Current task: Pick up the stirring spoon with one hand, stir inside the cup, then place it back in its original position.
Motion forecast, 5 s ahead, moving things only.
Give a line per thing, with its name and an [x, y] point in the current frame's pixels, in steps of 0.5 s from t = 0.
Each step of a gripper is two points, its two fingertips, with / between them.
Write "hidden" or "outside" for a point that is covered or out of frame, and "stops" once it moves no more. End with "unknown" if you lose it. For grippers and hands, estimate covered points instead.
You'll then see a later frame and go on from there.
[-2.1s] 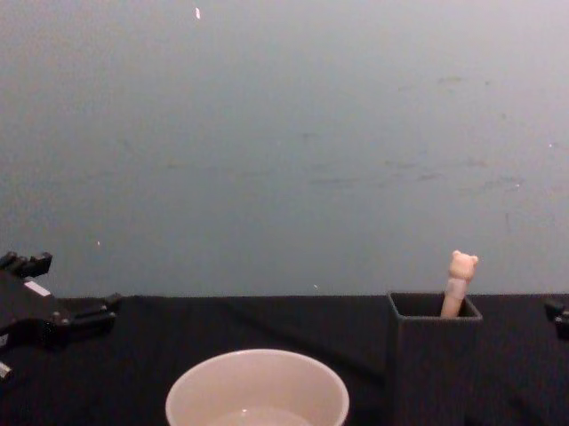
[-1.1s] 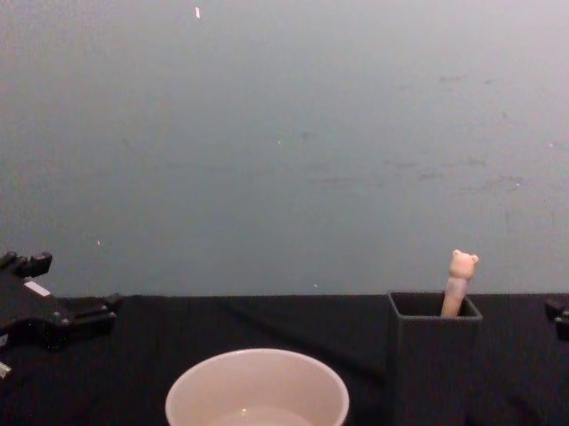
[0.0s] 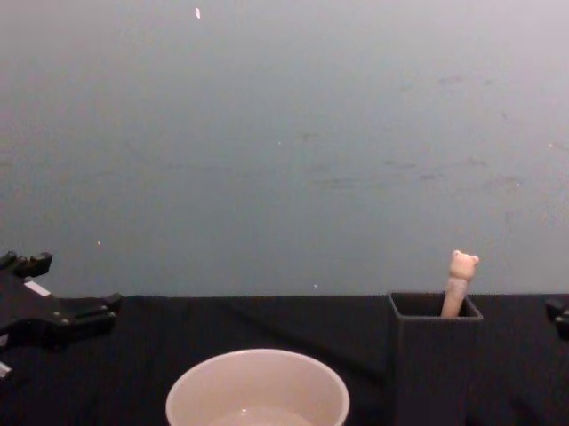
spoon with pink bear handle: [445, 332] [445, 332] [445, 332] [445, 332] [445, 332] [444, 332] [444, 331] [443, 330] [440, 297] [446, 212] [399, 179]
robot's right gripper: [557, 309]/outside [539, 284]/outside [489, 275]/[538, 256] [436, 276]/[482, 261] [421, 281]/[466, 265] [421, 281]/[464, 266] [431, 276]/[455, 267] [441, 274]/[451, 270] [438, 237]/[448, 234] [453, 138]/[463, 133] [413, 86]/[422, 79]

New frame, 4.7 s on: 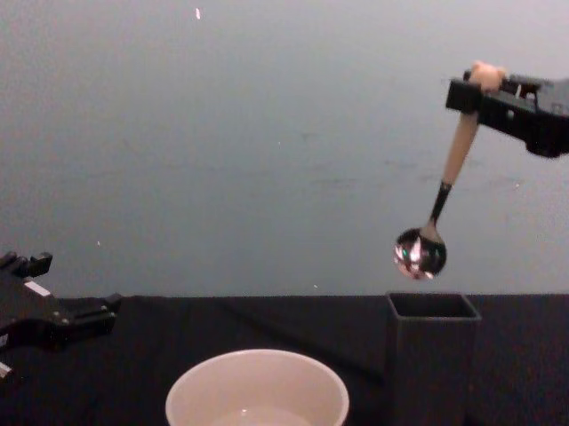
spoon with pink bear handle: [451, 172] [365, 184] [301, 266] [264, 326] [254, 348] [251, 361] [249, 375] [246, 388] [255, 362] [273, 343] [312, 354]
robot's right gripper: [456, 92]/[466, 86] [369, 102]/[378, 94] [290, 193]/[299, 181] [253, 258]/[263, 245] [239, 285]/[249, 272] [265, 276]/[274, 263] [287, 298]/[295, 283] [238, 327]/[248, 309] [233, 288]/[244, 274] [258, 276]/[269, 264] [300, 287]/[310, 274]

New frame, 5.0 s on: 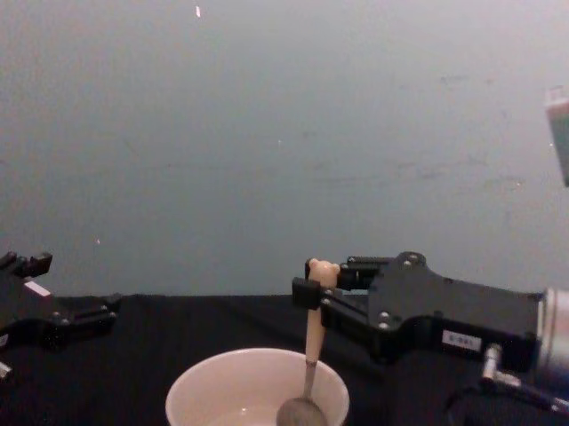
spoon with pink bear handle: [312, 354] [279, 387] [268, 364] [264, 344] [281, 340] [271, 346] [261, 353] [256, 356] [274, 351] [304, 347] [309, 380]
robot's right gripper: [300, 287]/[310, 274] [272, 314]/[281, 299] [227, 295]/[239, 281] [249, 278]/[260, 266] [279, 275]/[289, 263] [287, 295]/[298, 281] [233, 308]/[245, 293] [245, 284]/[257, 272] [262, 276]/[273, 265] [292, 279]/[302, 268] [298, 310]/[308, 296]

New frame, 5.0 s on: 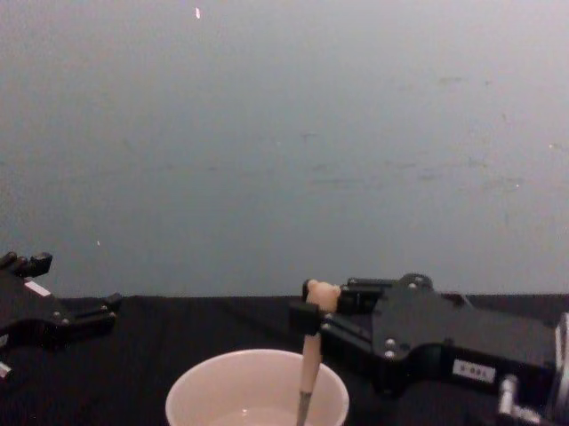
spoon with pink bear handle: [309, 380] [258, 377] [252, 354] [264, 353] [282, 301] [301, 249] [333, 186] [421, 157] [453, 186] [446, 223] [443, 271]
robot's right gripper: [298, 310]/[308, 296] [231, 324]/[243, 309] [238, 288]/[250, 276] [251, 287]/[263, 275] [253, 286]/[264, 274] [270, 222]/[282, 213] [330, 103]/[342, 97] [424, 64]/[438, 58] [459, 106]/[473, 100] [444, 144]/[457, 139] [439, 202]/[453, 198]

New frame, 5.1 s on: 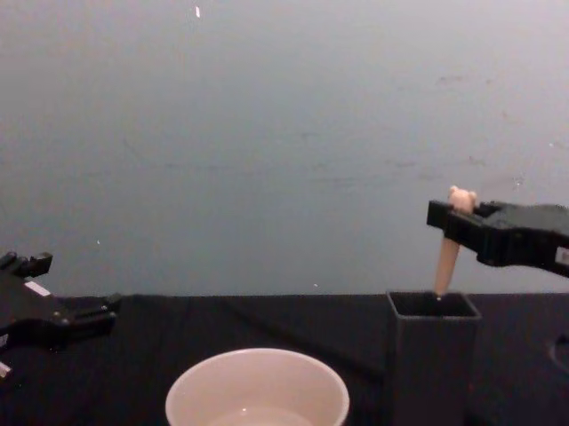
spoon with pink bear handle: [443, 280] [439, 304] [439, 312] [438, 321] [437, 329] [444, 332] stops
robot's right gripper: [438, 214]/[452, 210] [434, 241]/[448, 238] [428, 266]/[442, 262] [426, 272]/[440, 268] [415, 272]/[447, 264] [402, 276]/[461, 260] [451, 169]/[517, 159] [503, 250]/outside [492, 328]/[559, 304] stops

